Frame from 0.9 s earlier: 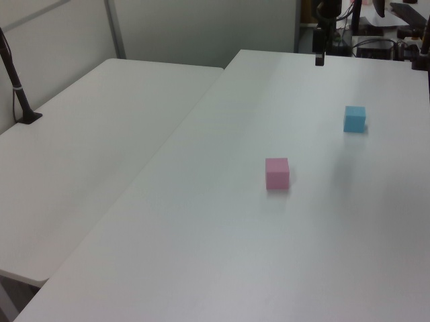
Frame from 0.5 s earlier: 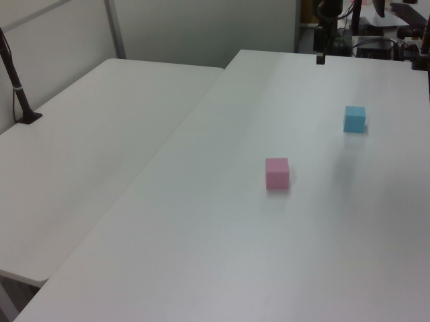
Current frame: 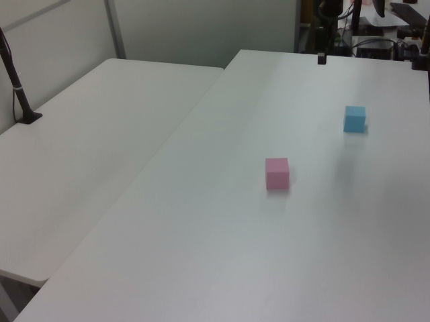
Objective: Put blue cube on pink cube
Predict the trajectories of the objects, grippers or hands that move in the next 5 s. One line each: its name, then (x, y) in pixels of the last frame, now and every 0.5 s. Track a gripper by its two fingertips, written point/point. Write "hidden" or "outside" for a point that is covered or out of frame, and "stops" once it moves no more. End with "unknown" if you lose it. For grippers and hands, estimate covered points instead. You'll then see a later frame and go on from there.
blue cube: (355, 119) (355, 119) (355, 119) (355, 119) (354, 119) (355, 119) (355, 119) (355, 119) (360, 108) (367, 55) (330, 56)
gripper: (330, 51)/(322, 65) (349, 50)/(343, 62) (367, 46)/(361, 59) (366, 81)/(364, 96) (359, 99)/(358, 115) (360, 95)/(360, 111) (360, 99)/(362, 115) (356, 109)/(358, 125) (360, 105)/(361, 115) (375, 46)/(374, 54) (328, 49)/(324, 58)

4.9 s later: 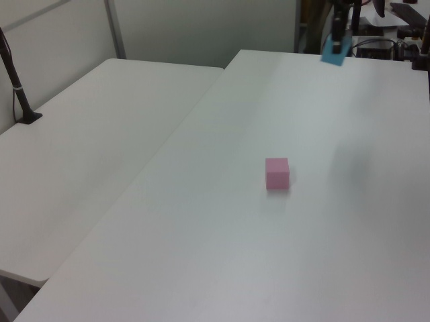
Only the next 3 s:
blue cube: (336, 50) (310, 78) (286, 107) (284, 137) (282, 150) (281, 153) (280, 155)
gripper: (340, 44)/(337, 53) (294, 86)/(289, 97) (290, 98)/(286, 110) (285, 131)/(282, 144) (286, 143)/(283, 156) (284, 146)/(281, 160) (284, 138)/(278, 159)

